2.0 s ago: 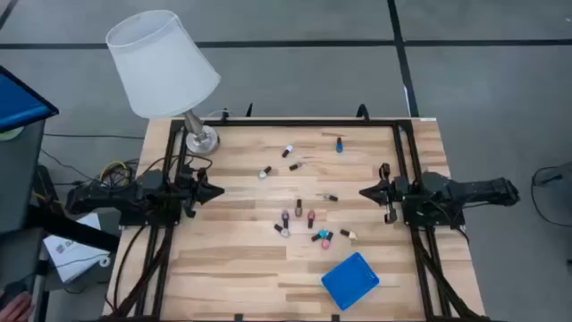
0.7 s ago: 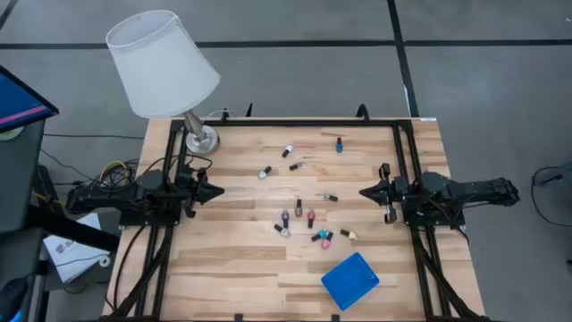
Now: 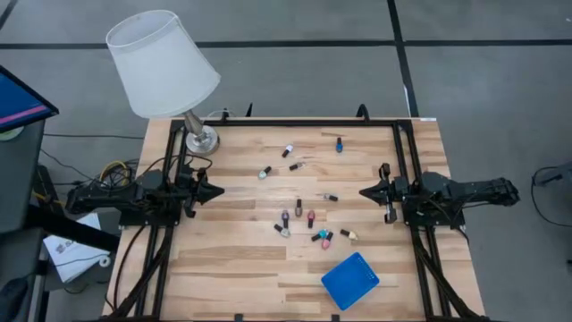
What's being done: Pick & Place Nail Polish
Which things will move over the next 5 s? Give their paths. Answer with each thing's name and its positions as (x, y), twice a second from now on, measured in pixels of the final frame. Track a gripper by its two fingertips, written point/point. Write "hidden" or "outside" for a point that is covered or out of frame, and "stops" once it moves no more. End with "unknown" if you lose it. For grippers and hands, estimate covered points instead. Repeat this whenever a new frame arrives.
robot's right gripper: (359, 192)/(359, 192) (359, 188)/(359, 188) (358, 189)/(358, 189) (362, 173)/(362, 172) (352, 147)/(357, 145) (339, 125)/(350, 122) (333, 142)/(346, 138) (333, 140)/(346, 137) (333, 146)/(345, 143) (333, 149)/(344, 146) (335, 149)/(341, 147)

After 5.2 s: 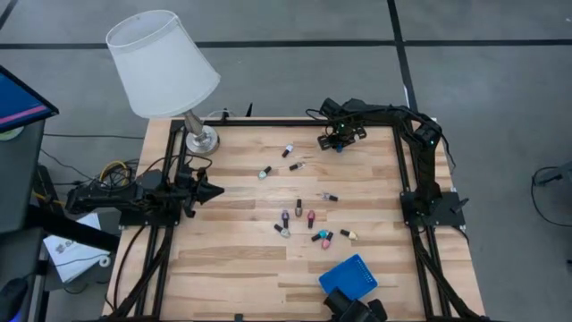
blue nail polish bottle: (340, 145) (339, 145) (343, 132) (357, 170) hidden hidden hidden hidden (354, 276) stops
robot's right gripper: (335, 149)/(340, 148) (335, 147)/(340, 145) (336, 130)/(341, 128) (352, 167)/(356, 164) (361, 240)/(366, 237) (355, 278)/(361, 273) (352, 281)/(357, 276) (347, 279)/(358, 267) (347, 221)/(354, 208) (347, 238)/(351, 225) (348, 236)/(352, 223)

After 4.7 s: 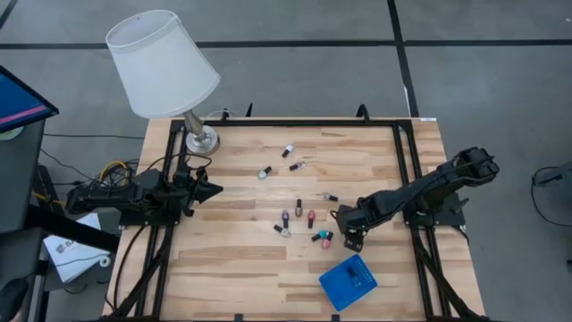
robot's right gripper: (348, 238)/(352, 225) (348, 234)/(352, 223) (349, 231)/(353, 222) (351, 228)/(355, 216) (348, 225)/(355, 214) (348, 220)/(358, 211) (353, 221)/(366, 215) (351, 230)/(367, 226) (351, 234)/(366, 231) (355, 234)/(360, 232) (357, 231)/(361, 229)

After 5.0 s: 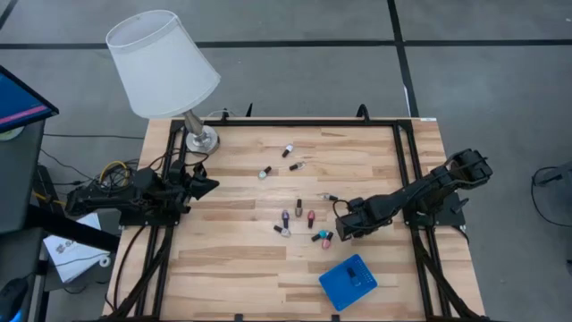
pale yellow nail polish bottle: hidden hidden hidden (349, 269) hidden hidden (342, 288) stops
robot's right gripper: (357, 231)/(361, 229) (358, 227)/(360, 226) (345, 239)/(347, 237) (354, 276)/(355, 275) (345, 293)/(348, 291) (344, 292)/(352, 287) (344, 248)/(357, 242) (322, 235)/(337, 231) (318, 243)/(333, 241) stops

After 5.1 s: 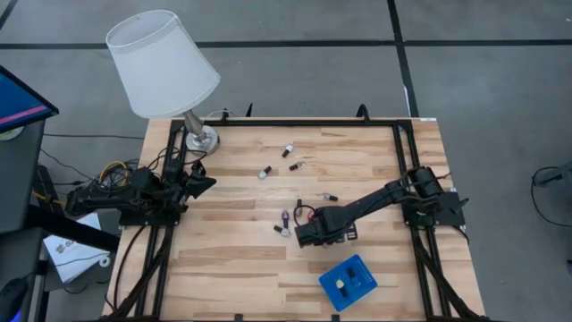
pink nail polish bottle: (327, 241) (326, 239) (325, 238) (325, 241) (325, 241) (320, 238) (313, 233) hidden (255, 182) (234, 190) (245, 199)
robot's right gripper: (323, 240)/(331, 239) (322, 237)/(329, 236) (324, 238)/(331, 237) (324, 237)/(327, 237) (323, 237)/(325, 236) (317, 235)/(319, 234) (300, 227)/(302, 225) (271, 200)/(273, 198) (248, 177)/(250, 175) (229, 186)/(229, 183) (229, 197)/(227, 194)

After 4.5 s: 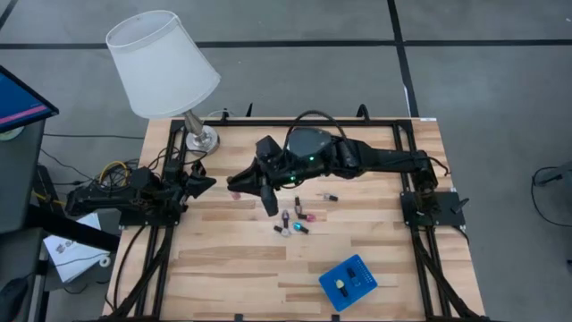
pink nail polish bottle: (234, 190) (245, 199) (257, 208) (264, 216) (257, 222) (245, 210) (236, 189) (225, 165) (225, 148) (224, 157) (224, 146)
robot's right gripper: (229, 186)/(229, 183) (229, 197)/(227, 194) (231, 189)/(229, 186) (279, 214)/(273, 209) (262, 215)/(257, 210) (236, 213)/(234, 209) (236, 194)/(234, 191) (224, 175)/(225, 176) (220, 158)/(221, 161) (220, 168)/(220, 170) (222, 144)/(223, 139)

